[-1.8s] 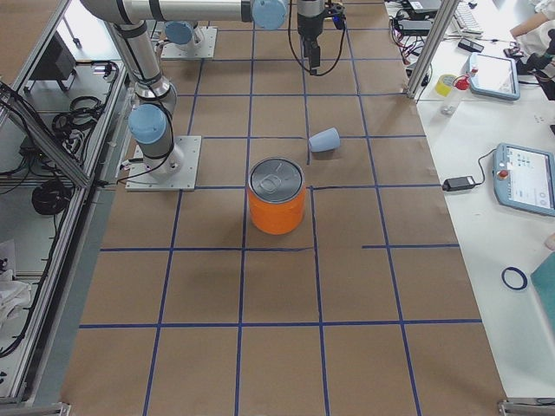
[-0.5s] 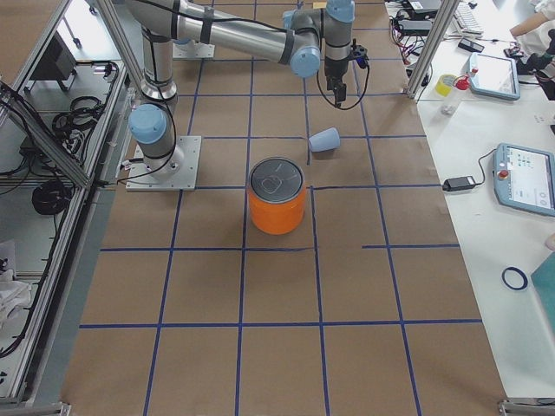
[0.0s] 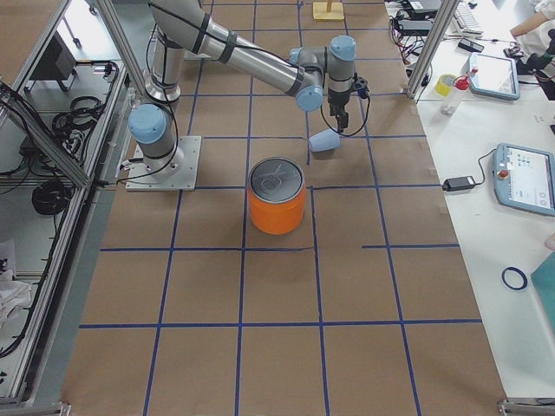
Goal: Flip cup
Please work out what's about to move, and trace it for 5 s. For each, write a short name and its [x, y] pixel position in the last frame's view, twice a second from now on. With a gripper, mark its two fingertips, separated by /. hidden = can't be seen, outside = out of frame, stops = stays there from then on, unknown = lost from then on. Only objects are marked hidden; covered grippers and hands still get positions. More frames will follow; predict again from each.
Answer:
light blue cup: [324, 140] [324, 140] [324, 140] [324, 140] [323, 140] [325, 128] [318, 99] [311, 86] [304, 77] stops
robot's right gripper: [333, 117]/[340, 132] [326, 128]/[332, 145] [325, 132]/[331, 148] [325, 133]/[331, 150] [324, 134]/[331, 150] [327, 126]/[333, 139] [319, 93]/[329, 105] [303, 73]/[317, 80] [295, 74]/[312, 76] stops

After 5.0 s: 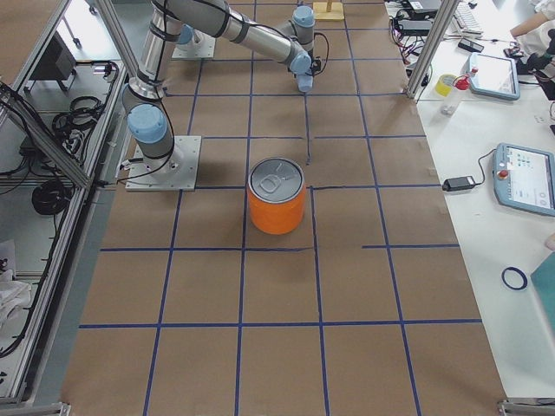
robot's left gripper: outside outside outside outside outside [301, 14]/[305, 20] [307, 41]/[311, 45] [308, 55]/[314, 56] [306, 63]/[312, 64] [306, 68]/[311, 68] [306, 72]/[309, 72]
robot's right gripper: [296, 77]/[312, 77] [295, 77]/[314, 77] [296, 76]/[315, 76] [296, 65]/[316, 65] [301, 59]/[322, 61] [307, 53]/[326, 58] [302, 55]/[316, 65] [299, 52]/[308, 65] [301, 50]/[306, 66] [299, 51]/[302, 67] [299, 51]/[301, 68]

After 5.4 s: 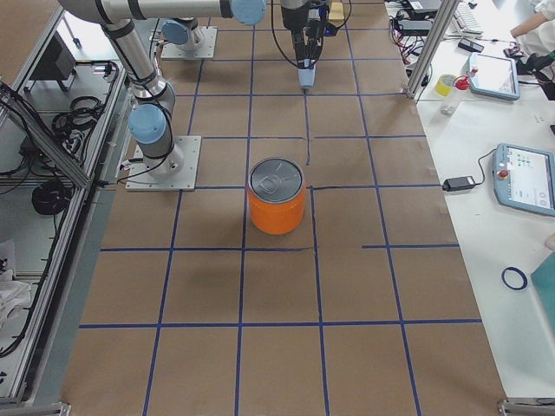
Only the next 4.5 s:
light blue cup: [306, 74] [316, 55] [326, 35] [329, 29] [330, 30] stops
robot's left gripper: [310, 69]/[311, 69] [320, 58]/[321, 58] [329, 36]/[329, 37] [330, 30]/[330, 31] [332, 34]/[332, 35] [331, 34]/[332, 35] [331, 27]/[332, 34] [323, 1]/[325, 13] outside outside
robot's right gripper: [299, 51]/[301, 68] [298, 51]/[301, 68] [299, 51]/[302, 67] [306, 46]/[308, 63] stops

